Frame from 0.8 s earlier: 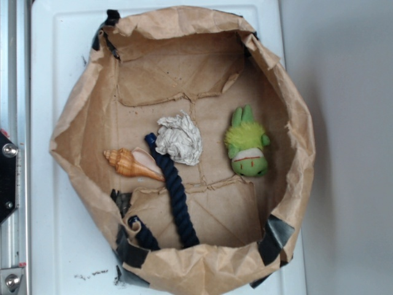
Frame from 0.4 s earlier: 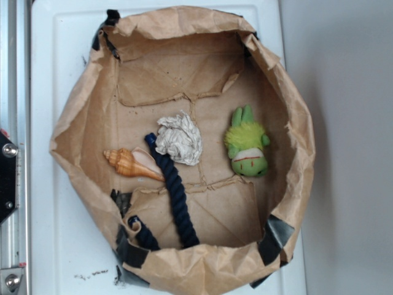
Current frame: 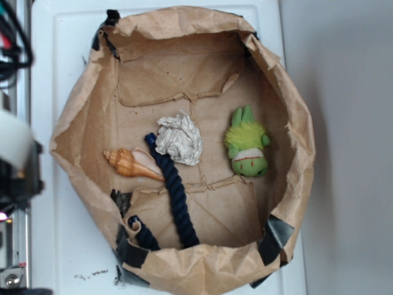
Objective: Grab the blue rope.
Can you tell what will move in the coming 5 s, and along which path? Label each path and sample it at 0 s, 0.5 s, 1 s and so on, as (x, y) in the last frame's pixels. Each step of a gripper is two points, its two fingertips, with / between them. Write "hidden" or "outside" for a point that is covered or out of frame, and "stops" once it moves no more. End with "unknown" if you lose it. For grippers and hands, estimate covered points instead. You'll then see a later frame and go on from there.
dark blue rope: (174, 203) (174, 203) (174, 203) (174, 203) (174, 203) (174, 203) (174, 205) (177, 205) (179, 205) (180, 206) (181, 209)
black robot gripper: (3, 206)/(15, 126) (54, 185)/(74, 111) (128, 171)/(186, 124) (138, 166)/(218, 123) (110, 152)/(182, 93) (127, 146)/(179, 97) (157, 194)/(200, 144) (169, 212)/(215, 175) (170, 193)/(222, 165) (153, 186)/(208, 157) (154, 198)/(209, 171)

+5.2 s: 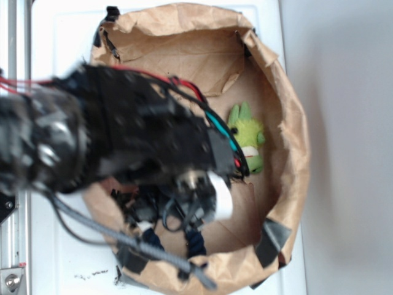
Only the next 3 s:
dark blue rope: (181, 210) (182, 211) (188, 208) (205, 199) (221, 190) (237, 179) (244, 168)
black robot gripper: (157, 203)/(212, 178) (165, 208)/(210, 189) (177, 203)/(209, 189) (189, 192)/(216, 177) (202, 180)/(224, 166) (214, 169)/(233, 154) (221, 163)/(239, 147)

